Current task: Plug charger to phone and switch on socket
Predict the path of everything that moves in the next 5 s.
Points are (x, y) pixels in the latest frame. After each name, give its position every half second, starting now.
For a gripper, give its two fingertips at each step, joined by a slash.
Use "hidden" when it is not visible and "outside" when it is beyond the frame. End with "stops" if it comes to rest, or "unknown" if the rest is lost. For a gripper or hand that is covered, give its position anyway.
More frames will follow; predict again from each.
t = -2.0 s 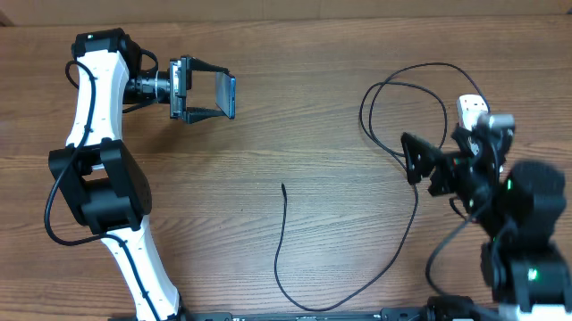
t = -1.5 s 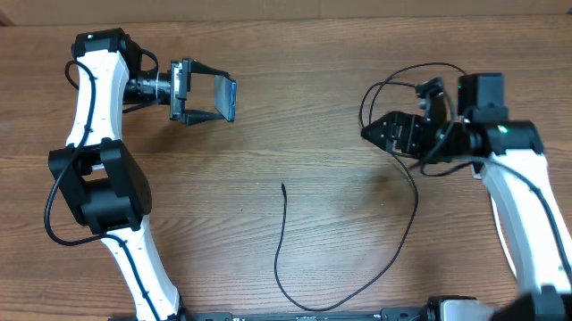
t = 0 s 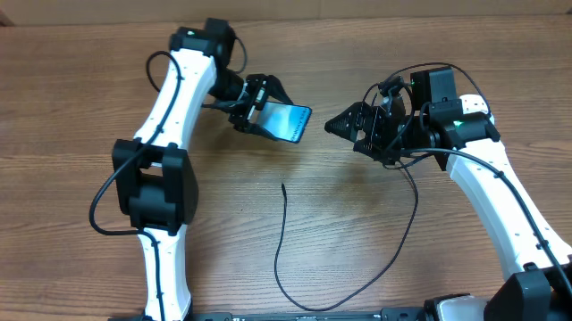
blue-screened Galaxy phone: (284, 121) (304, 125) (323, 129) (337, 136) (346, 139) (349, 140) (349, 139) (357, 136) (376, 121) (377, 100) (362, 87)
robot's left gripper: (279, 135)/(292, 106) (312, 143)/(325, 114) (324, 143)/(336, 113) (337, 149)/(350, 120) (346, 154)/(359, 125) (349, 152)/(362, 122) (348, 152)/(362, 122) (341, 153)/(362, 113) (309, 122)/(328, 81) (305, 96)/(324, 51) (327, 102)/(345, 56)
robot's right gripper: (328, 128)/(353, 146) (328, 130)/(355, 147) (333, 130)/(357, 146) (341, 132)/(358, 143) (346, 134)/(357, 141) (352, 138)/(355, 140) (354, 140)/(354, 140) (361, 136)/(361, 136) (388, 125)/(388, 125) (386, 101)/(386, 101) (368, 90)/(368, 90)

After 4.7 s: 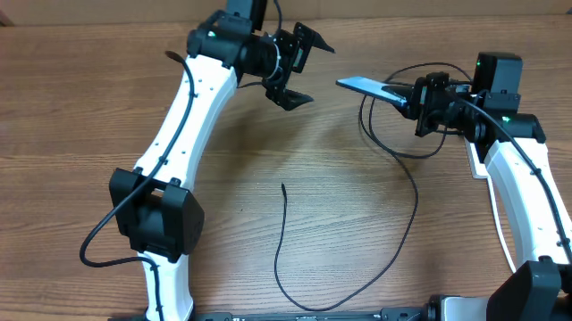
blue-screened Galaxy phone: (372, 91) (355, 85) (351, 83) (351, 83) (351, 84) (352, 84) (352, 84) (352, 84) (351, 89) (326, 85) (290, 94)
robot's left gripper: (313, 97)/(332, 51) (331, 102)/(349, 55) (330, 102)/(346, 55) (333, 96)/(345, 62) (334, 93)/(344, 66) (338, 93)/(346, 71) (339, 88)/(344, 76) (341, 82)/(342, 79) (340, 84)/(341, 82) (322, 77)/(322, 76) (265, 88)/(266, 87)
robot's right gripper: (382, 93)/(382, 93) (358, 87)/(358, 87) (351, 87)/(351, 87) (352, 86)/(352, 86) (350, 87)/(350, 87) (351, 86)/(351, 86) (351, 86)/(351, 86) (351, 87)/(351, 87) (351, 81)/(349, 93) (353, 54)/(345, 104) (342, 83)/(349, 124)

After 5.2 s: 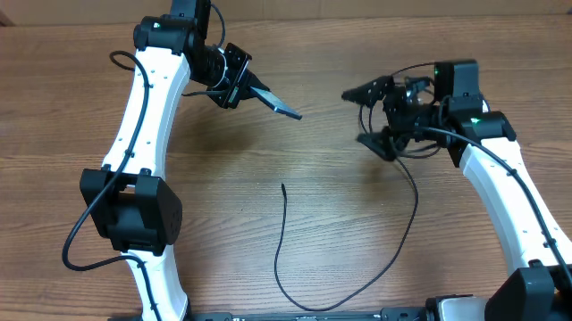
robot's right gripper: (345, 100)/(359, 138) (419, 119)/(438, 156) (486, 102)/(508, 139) (496, 100)/(527, 132) (489, 107)/(519, 135) (475, 102)/(504, 127) (467, 106)/(494, 129) (463, 110)/(490, 132) stops

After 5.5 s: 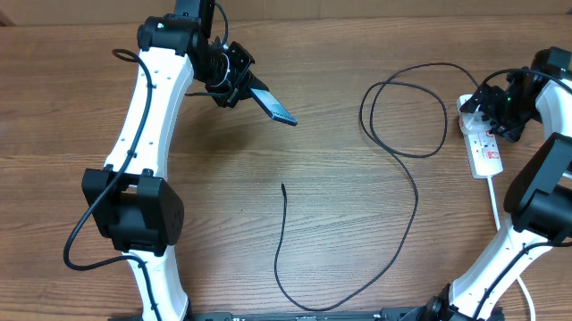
robot's right gripper: (462, 109)/(489, 130) (461, 112)/(488, 132) (457, 112)/(484, 133) (454, 118)/(476, 138) (489, 94)/(518, 118) (522, 80)/(564, 116) (522, 82)/(564, 118) (522, 82)/(564, 118) (522, 78)/(564, 112) (488, 92)/(524, 119) (477, 96)/(511, 121)

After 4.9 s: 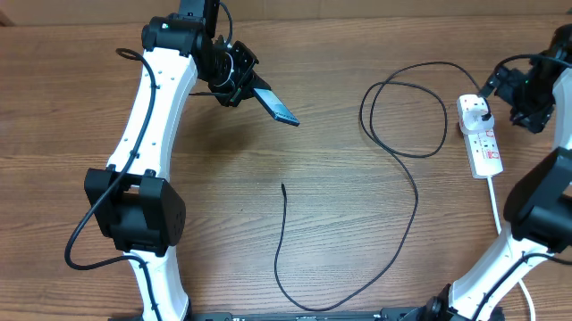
blue-screened Galaxy phone: (275, 106) (275, 106) (275, 106) (275, 106) (275, 106) (275, 106) (275, 106) (275, 105) (275, 105) (252, 95) (214, 81)
robot's left gripper: (267, 89)/(268, 88) (267, 89)/(268, 88) (267, 89)/(268, 88) (267, 89)/(268, 88) (267, 89)/(268, 88) (267, 89)/(268, 88) (267, 89)/(268, 88) (267, 89)/(268, 88) (267, 89)/(268, 88) (259, 80)/(259, 79) (210, 64)/(211, 63)
robot's right gripper: (479, 95)/(514, 121) (468, 102)/(500, 126) (464, 108)/(496, 132) (463, 107)/(494, 131) (459, 109)/(490, 133) (460, 108)/(491, 131) (461, 111)/(493, 133) (461, 114)/(492, 137) (474, 94)/(508, 119) (413, 83)/(453, 98) (350, 105)/(391, 110)

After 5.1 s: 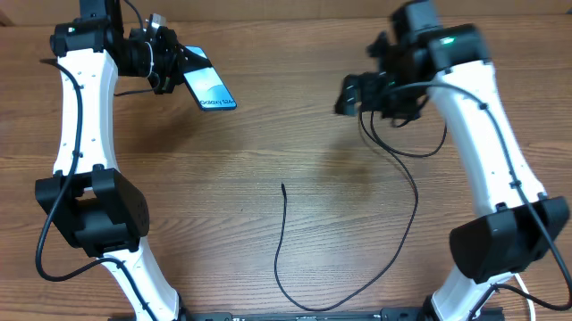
blue-screened Galaxy phone: (206, 78) (181, 84) (178, 86) (179, 87) (179, 88) (179, 89) (180, 90) (181, 92) (198, 66) (216, 40) (227, 24)
black charger cable: (384, 174) (384, 174) (384, 174) (384, 174) (385, 174) (386, 173) (388, 172) (390, 170) (387, 163) (384, 156) (382, 152)
robot's left gripper: (209, 66)/(209, 65) (183, 70)/(183, 70) (181, 72)/(181, 71) (181, 72)/(181, 72) (182, 74)/(182, 73) (182, 74)/(182, 74) (182, 74)/(182, 74) (184, 77)/(184, 77) (201, 54)/(201, 53) (229, 9)/(229, 9) outside
robot's right gripper: (335, 113)/(377, 116) (297, 167)/(339, 162) (273, 203)/(313, 196) (279, 209)/(312, 204) (285, 206)/(303, 203) (283, 203)/(296, 201) (288, 201)/(289, 201) (301, 195)/(301, 195) (300, 162)/(300, 162) (286, 144)/(286, 144) (293, 147)/(293, 147)

